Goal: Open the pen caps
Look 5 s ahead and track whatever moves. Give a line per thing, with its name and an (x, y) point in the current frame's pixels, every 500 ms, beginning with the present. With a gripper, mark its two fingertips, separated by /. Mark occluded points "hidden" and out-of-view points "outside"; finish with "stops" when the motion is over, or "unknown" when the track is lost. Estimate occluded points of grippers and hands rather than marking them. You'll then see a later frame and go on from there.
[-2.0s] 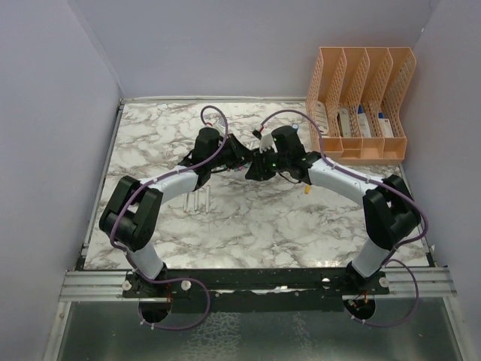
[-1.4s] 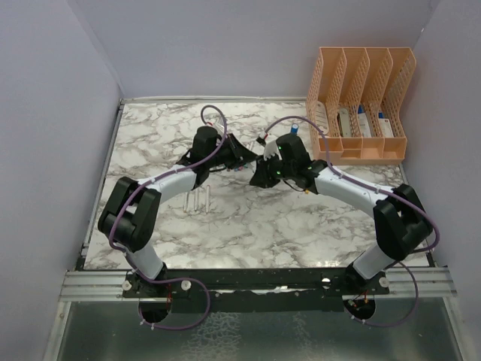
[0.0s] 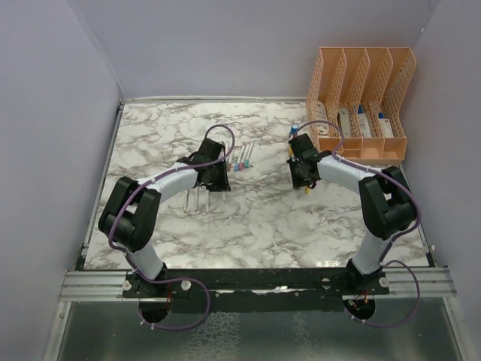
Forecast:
white pen with teal tip: (250, 153) (250, 153) (250, 153) (250, 153) (250, 153) (250, 153) (250, 153) (250, 153) (256, 158) (267, 165) (258, 161)
teal pen cap: (247, 165) (247, 165) (247, 165) (247, 165) (247, 165) (247, 165) (247, 165) (250, 164) (259, 169) (270, 178) (262, 175)
robot's left gripper: (228, 190)/(230, 190) (224, 194)/(226, 194) (217, 197)/(223, 196) (212, 178)/(226, 177) (204, 172)/(226, 167) (202, 172)/(224, 166) (200, 173)/(222, 167) (199, 170)/(221, 162) (203, 166)/(224, 158) (220, 167)/(238, 159) (239, 164)/(256, 156)
robot's right gripper: (295, 185)/(298, 185) (293, 185)/(299, 184) (292, 182)/(298, 181) (275, 162)/(289, 160) (247, 153)/(263, 150) (246, 158)/(259, 156) (245, 159)/(256, 157) (246, 159)/(255, 157) (254, 163)/(256, 162) (268, 174)/(270, 173) (257, 166)/(258, 165)

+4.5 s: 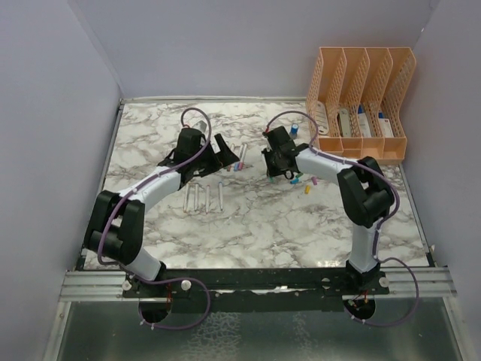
white pen with teal tip: (267, 165) (258, 161) (252, 160) (249, 159) (246, 159) (246, 159) (246, 159) (247, 159) (237, 138) (234, 141) (235, 171)
teal pen cap: (271, 178) (262, 174) (255, 175) (251, 176) (248, 178) (247, 177) (249, 176) (250, 175) hidden hidden hidden
robot's left gripper: (221, 167)/(239, 159) (239, 164)/(256, 156) (243, 163)/(257, 156) (244, 160)/(254, 154) (247, 160)/(252, 157) (249, 158)/(250, 157) (250, 156)/(251, 155) (249, 154)/(250, 153) (256, 143)/(258, 142) (239, 132)/(241, 131) (237, 169)/(239, 169)
robot's right gripper: (269, 174)/(270, 173) (257, 166)/(258, 166) (250, 169)/(252, 168) (246, 171)/(247, 171) (244, 172)/(245, 172) (240, 171)/(246, 170) (239, 174)/(245, 172) (241, 173)/(243, 173) (250, 167)/(252, 166) (267, 186)/(269, 186) (282, 173)/(285, 173)

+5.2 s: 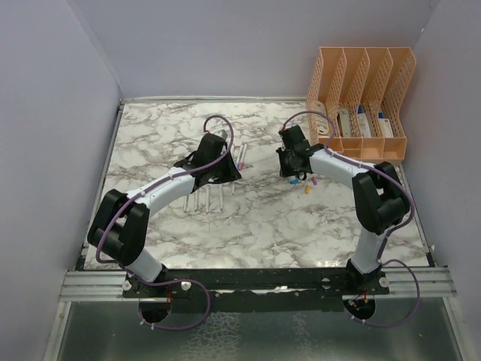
white pen with teal tip: (234, 181) (233, 187) (234, 192) stops
white pen with pink tip: (243, 155) (243, 155) (243, 155) (243, 155) (243, 155) (243, 155) (243, 155) (247, 157) (256, 163) (254, 165) (246, 161)
pink pen cap: (240, 166) (240, 166) (240, 166) (240, 166) (240, 166) (240, 166) (241, 166) (249, 168) (259, 175) (257, 179) (247, 175)
robot's left gripper: (237, 176)/(239, 176) (237, 187)/(239, 187) (235, 190)/(238, 190) (229, 192)/(239, 191) (206, 171)/(230, 166) (198, 176)/(222, 170) (198, 177)/(221, 170) (201, 176)/(224, 169) (207, 176)/(229, 169) (227, 166)/(245, 159) (238, 160)/(250, 154)
robot's right gripper: (282, 174)/(284, 174) (281, 177)/(285, 176) (273, 170)/(286, 168) (255, 154)/(268, 151) (237, 162)/(250, 159) (239, 166)/(250, 163) (238, 162)/(247, 160) (246, 163)/(250, 162) (260, 170)/(262, 169) (253, 172)/(254, 172) (244, 169)/(245, 169)

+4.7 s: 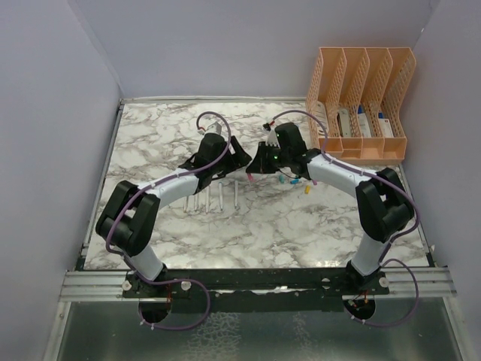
white pen with pink tip: (248, 162) (243, 159) (243, 159) (243, 157) (244, 156) (242, 139) (243, 150) (242, 183) (240, 193) (241, 194) (243, 195)
pink pen cap: (250, 177) (244, 174) (243, 173) (246, 172) hidden hidden (273, 175) (286, 164) (287, 167) (288, 172) (289, 174)
robot's left gripper: (234, 164)/(250, 157) (241, 157)/(248, 153) (246, 154)/(247, 153) (247, 152)/(249, 151) (248, 151)/(250, 150) (248, 117)/(250, 116) (248, 153)/(249, 153) (246, 182)/(248, 182) (244, 189)/(246, 189) stops
robot's right gripper: (248, 170)/(249, 171) (242, 168)/(243, 169) (239, 167)/(243, 168) (239, 170)/(244, 170) (241, 170)/(242, 171) (250, 188)/(251, 188) (275, 161)/(277, 161) (283, 161)/(285, 161) (284, 163)/(285, 163) (289, 171)/(291, 170) (290, 173)/(291, 173)

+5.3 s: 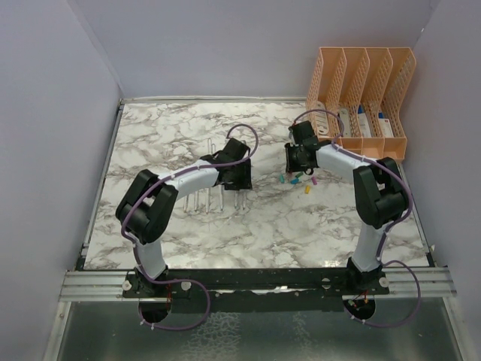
white pen with light blue tip: hidden hidden (237, 156) (237, 156) (237, 156) (240, 156) (256, 159) (257, 160) (251, 160) (248, 160) (246, 160)
light blue pen cap: hidden hidden (236, 168) (236, 168) (236, 168) (242, 168) (260, 171) (260, 174) (254, 175) (250, 176) (247, 176)
robot's left gripper: (241, 188)/(251, 188) (226, 168)/(249, 163) (204, 170)/(226, 162) (185, 174)/(206, 164) (182, 175)/(204, 165) (186, 179)/(207, 169) (207, 174)/(226, 165) (232, 162)/(249, 154) (240, 164)/(255, 157) (245, 159)/(252, 155) (247, 159)/(250, 158)
robot's right gripper: (287, 170)/(292, 170) (280, 166)/(292, 165) (238, 154)/(253, 151) (232, 161)/(242, 158) (232, 164)/(241, 161) (238, 163)/(242, 162) (258, 166)/(260, 165) (258, 170)/(259, 169) (250, 169)/(251, 169) (247, 170)/(247, 171) (245, 169)/(246, 169)

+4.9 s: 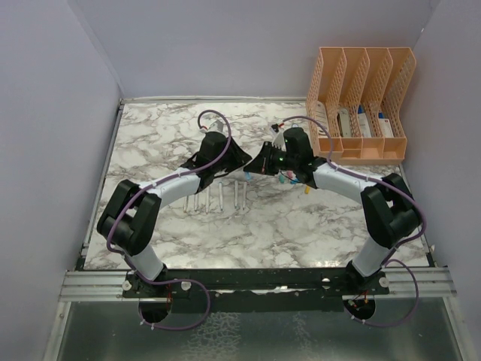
white pen with light blue tip: (246, 160) (245, 160) (244, 159) (244, 159) (250, 153) (245, 157) (237, 162) (233, 171) (229, 179) (226, 187) (224, 192)
light blue pen cap: (247, 176) (247, 177) (247, 175) hidden hidden hidden (283, 173) stops
robot's left gripper: (246, 160)/(251, 157) (249, 158)/(250, 157) (249, 156)/(251, 155) (250, 156)/(251, 155) (252, 148)/(254, 147) (241, 125)/(242, 124) (241, 157)/(243, 157) (240, 180)/(242, 179) (238, 181)/(240, 180) (228, 184)/(230, 184) (226, 190)/(229, 190)
robot's right gripper: (245, 169)/(246, 170) (242, 170)/(247, 171) (243, 173)/(248, 173) (244, 174)/(245, 174) (247, 168)/(249, 168) (256, 188)/(258, 188) (282, 171)/(285, 171) (283, 168)/(286, 168) (280, 168)/(288, 167) (278, 153)/(288, 153) (277, 154)/(287, 153)

